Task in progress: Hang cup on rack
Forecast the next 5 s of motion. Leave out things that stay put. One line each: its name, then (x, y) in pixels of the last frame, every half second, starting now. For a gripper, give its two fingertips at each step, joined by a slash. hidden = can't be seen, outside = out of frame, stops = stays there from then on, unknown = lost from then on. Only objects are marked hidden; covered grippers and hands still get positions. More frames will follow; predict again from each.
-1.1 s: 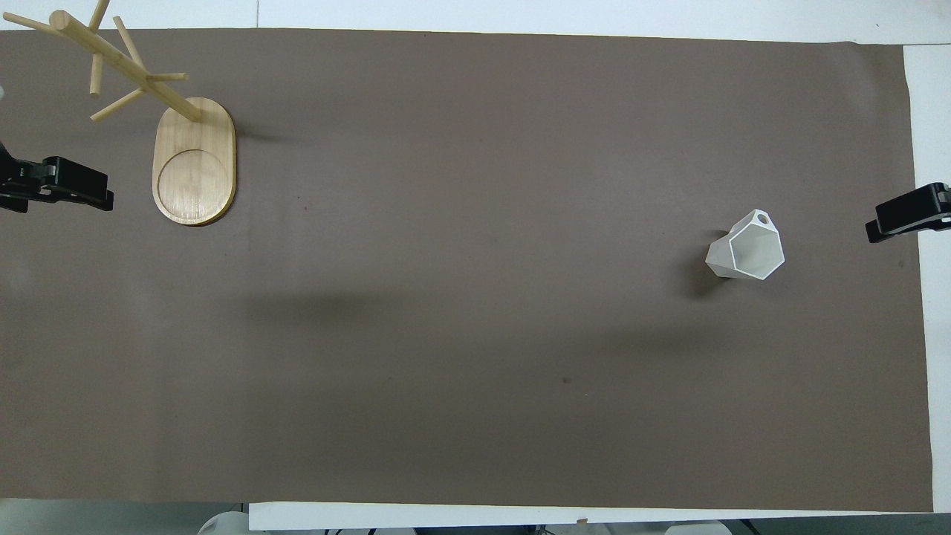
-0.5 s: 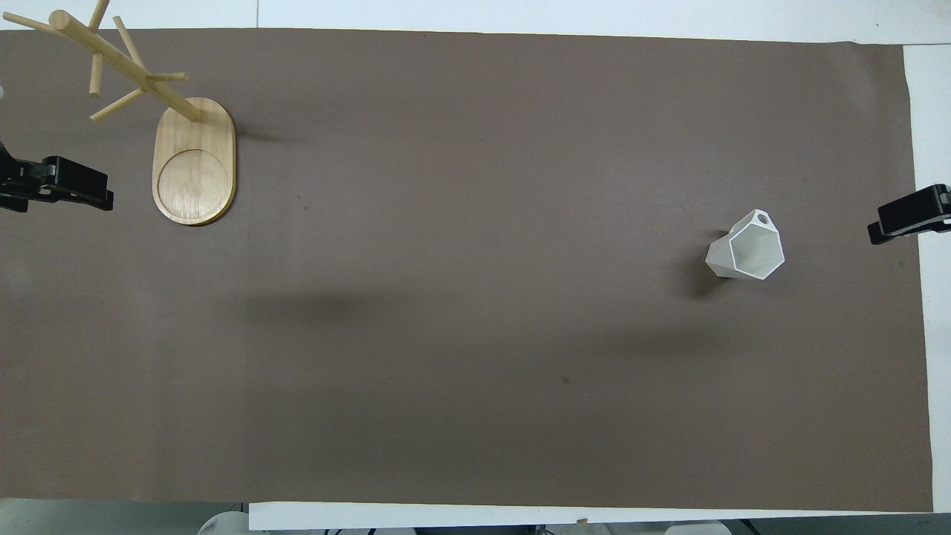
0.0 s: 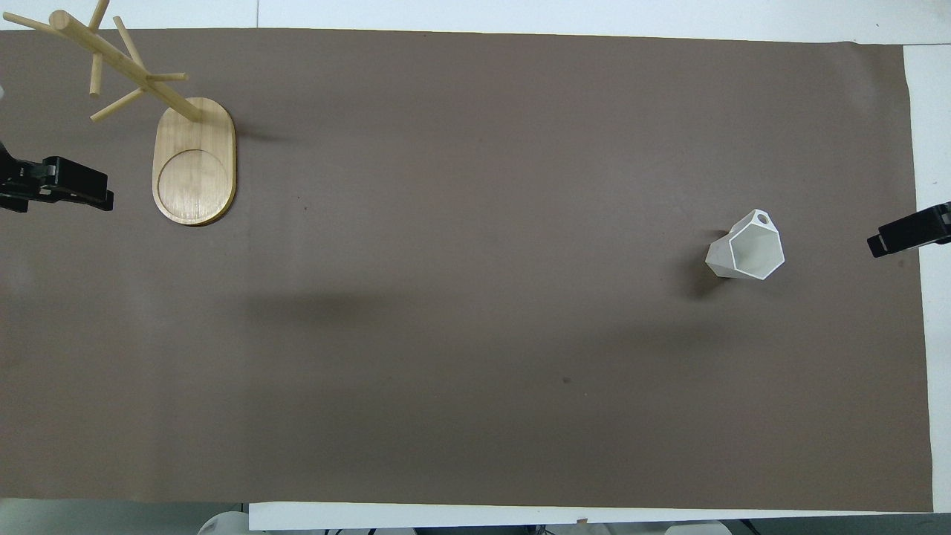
white hexagonal cup: (746, 247) (746, 247) (746, 247) (746, 247) (746, 247) (746, 247) (746, 247) (738, 248) (639, 218) (495, 175) (418, 187)
robot's left gripper: (102, 201)/(22, 203) (102, 201)/(22, 203) (102, 201)/(22, 203) (102, 201)/(22, 203) (102, 201)/(22, 203) (102, 201)/(22, 203) (102, 201)/(22, 203) (102, 201)/(22, 203) (106, 193)/(26, 196) (239, 164)/(164, 182) (368, 176)/(298, 192)
robot's right gripper: outside/(878, 245) (935, 220)/(908, 269) (840, 239)/(835, 299) (789, 246)/(783, 299) (773, 242)/(768, 294) (758, 233)/(753, 286) (735, 230)/(730, 282) (724, 232)/(720, 279) (647, 202)/(649, 246) (474, 168)/(465, 213) (419, 180)/(401, 224)

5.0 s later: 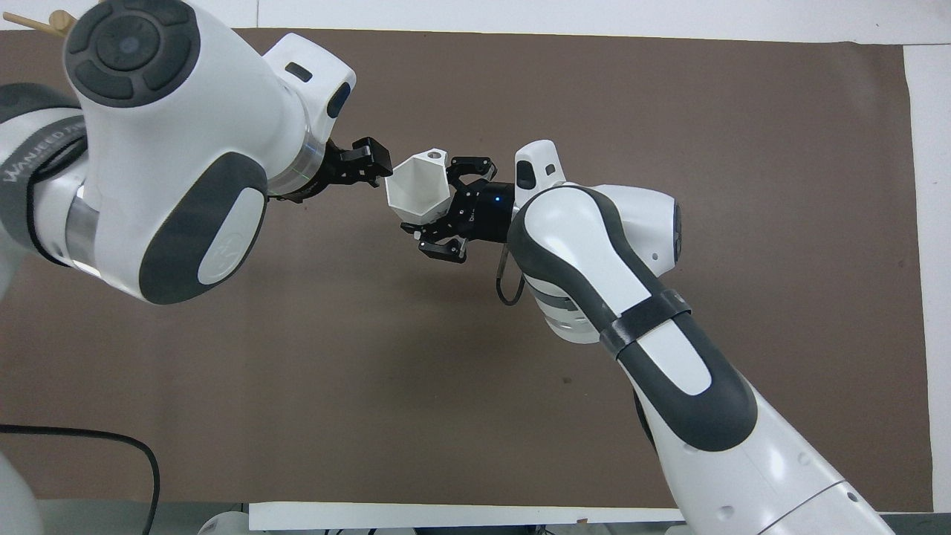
white hexagonal cup: (419, 187) (398, 193) (395, 190) (361, 165) (259, 82) (224, 77) (209, 91) (194, 88) (187, 94) (186, 102) (187, 103)
robot's left gripper: (366, 176)/(297, 192) (392, 200)/(344, 209) (366, 206)/(363, 207) (336, 181)/(333, 182) (229, 99)/(228, 101) (209, 103)/(207, 106) (197, 125)/(196, 128) (158, 116)/(152, 132) (157, 130)/(123, 175) (45, 165)/outside (25, 190)/outside
robot's right gripper: (420, 180)/(403, 224) (398, 184)/(379, 229) (394, 182)/(375, 228) (420, 175)/(395, 231) (578, 187)/(569, 248) (756, 192)/(751, 251) (886, 203)/(844, 249) outside/(880, 255) outside/(890, 254) outside/(887, 260) outside/(886, 263)

